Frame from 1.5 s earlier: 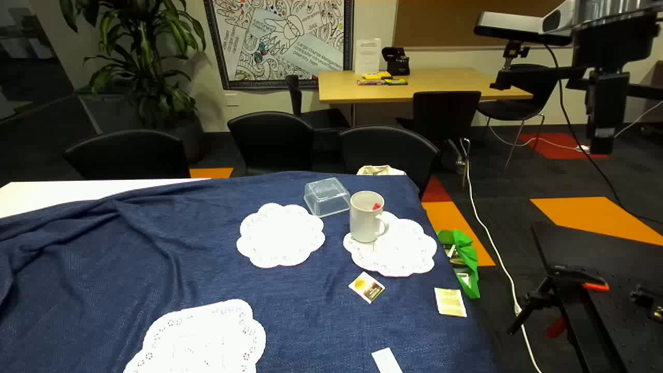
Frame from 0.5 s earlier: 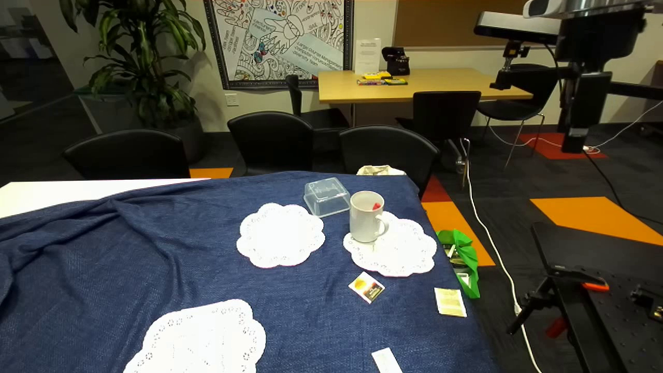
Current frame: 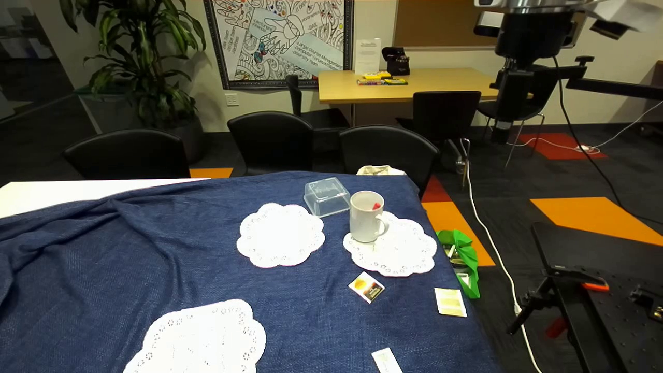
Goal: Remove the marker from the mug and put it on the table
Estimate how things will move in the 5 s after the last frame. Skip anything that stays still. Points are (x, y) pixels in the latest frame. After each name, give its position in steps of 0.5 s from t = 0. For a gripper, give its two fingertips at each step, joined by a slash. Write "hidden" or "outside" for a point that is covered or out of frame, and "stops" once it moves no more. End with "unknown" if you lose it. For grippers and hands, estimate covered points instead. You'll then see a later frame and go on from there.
gripper: (499, 123)/(496, 142) (451, 109)/(441, 126) (425, 125)/(412, 143) (416, 152)/(404, 172) (415, 158)/(402, 178) (404, 160)/(392, 179) (391, 168)/(381, 184) (383, 180)/(378, 191) (376, 189)/(372, 200) stops

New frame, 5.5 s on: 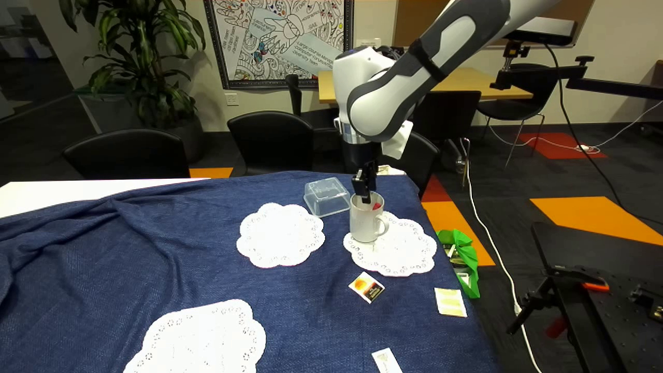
red marker: (369, 220) (369, 220) (369, 220) (369, 220) (369, 219) (370, 211) (372, 198) (370, 188) (354, 190) (339, 193) (325, 193)
gripper: (372, 189)/(367, 201) (372, 198)/(368, 208) (373, 202)/(369, 212) (371, 205)/(367, 215) (370, 209)/(368, 214) (371, 208)/(369, 212) (374, 196)/(372, 200) (373, 172)/(371, 176) (363, 153)/(361, 156) (333, 177)/(331, 181) (333, 182)/(330, 187)

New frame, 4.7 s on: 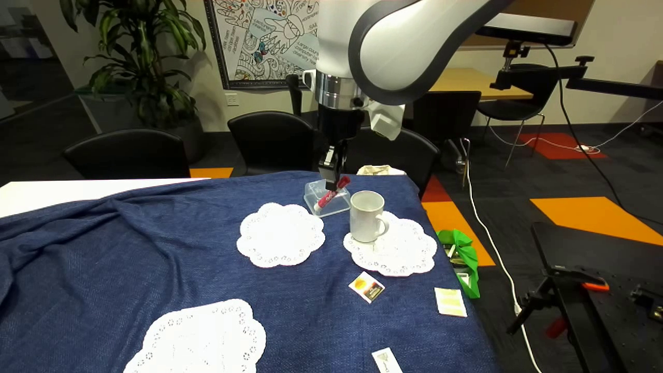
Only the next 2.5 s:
red marker: (331, 194) (319, 193) (313, 214) (307, 240) (313, 268) (319, 281)
gripper: (332, 183)/(330, 188) (324, 182)/(321, 186) (301, 192)/(297, 196) (308, 227)/(304, 232) (311, 246)/(306, 254) (309, 233)/(293, 258)

